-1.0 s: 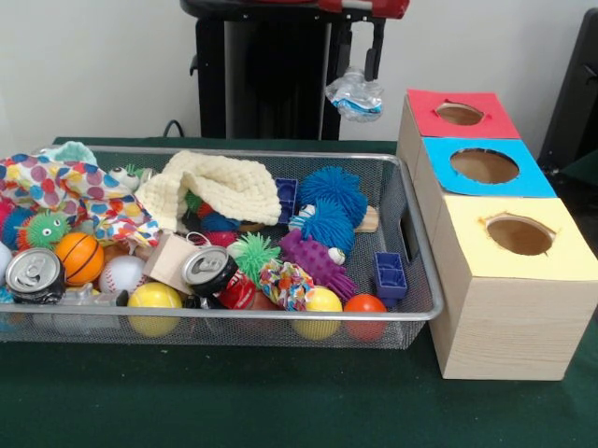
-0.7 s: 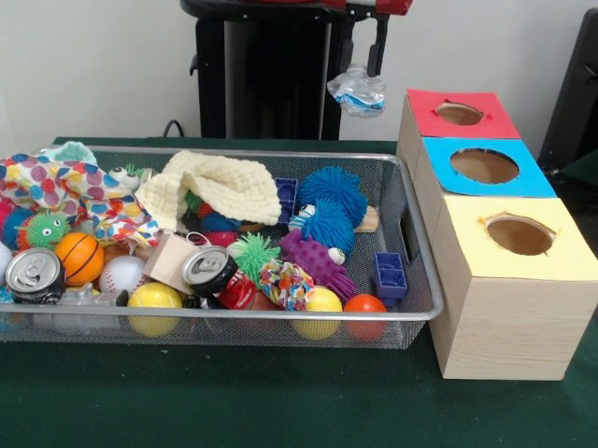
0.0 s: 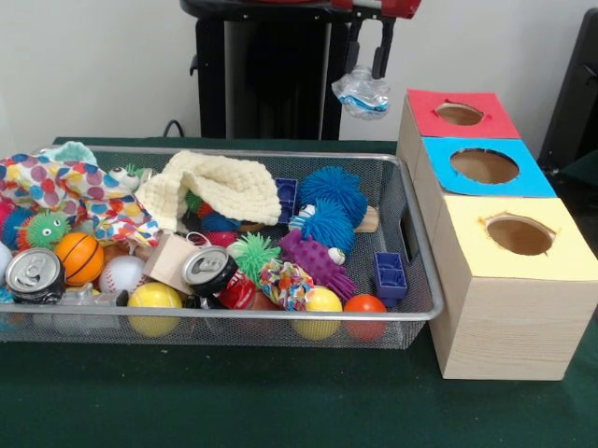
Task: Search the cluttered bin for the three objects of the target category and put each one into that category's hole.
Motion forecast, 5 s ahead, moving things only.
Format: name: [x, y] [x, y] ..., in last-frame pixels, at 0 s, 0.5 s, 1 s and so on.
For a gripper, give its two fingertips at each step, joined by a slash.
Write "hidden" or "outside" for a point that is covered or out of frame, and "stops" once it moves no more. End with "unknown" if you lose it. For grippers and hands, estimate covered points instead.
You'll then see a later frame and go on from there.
crushed clear plastic bottle: [363, 94] [374, 97] [400, 88] [419, 85] [419, 100] [437, 112] [470, 118] [479, 124] [449, 135] [452, 136] [459, 136]
gripper: [363, 73]/[349, 70] [372, 76]/[358, 73] [401, 68]/[386, 65] [419, 64]/[404, 61] [418, 79]/[404, 76] [432, 94]/[418, 90] [471, 99]/[456, 95] [479, 103]/[464, 100] [450, 116]/[436, 112] [452, 117]/[437, 113] [459, 117]/[444, 113]

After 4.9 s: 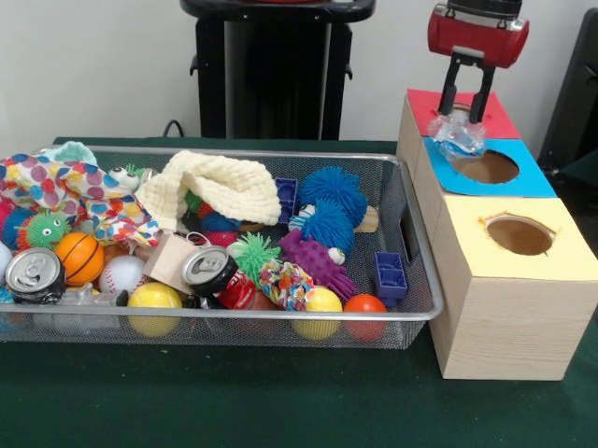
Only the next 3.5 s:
crushed clear plastic bottle: [458, 135] [465, 140] [481, 140] [496, 138] [489, 147] hidden hidden hidden
gripper: [459, 117]/[444, 113] [468, 121]/[453, 117] [490, 119]/[474, 116] [498, 118]/[482, 115] [498, 127]/[463, 119] [500, 132]/[465, 124] [505, 123]/[470, 115] [480, 112]/[443, 104]

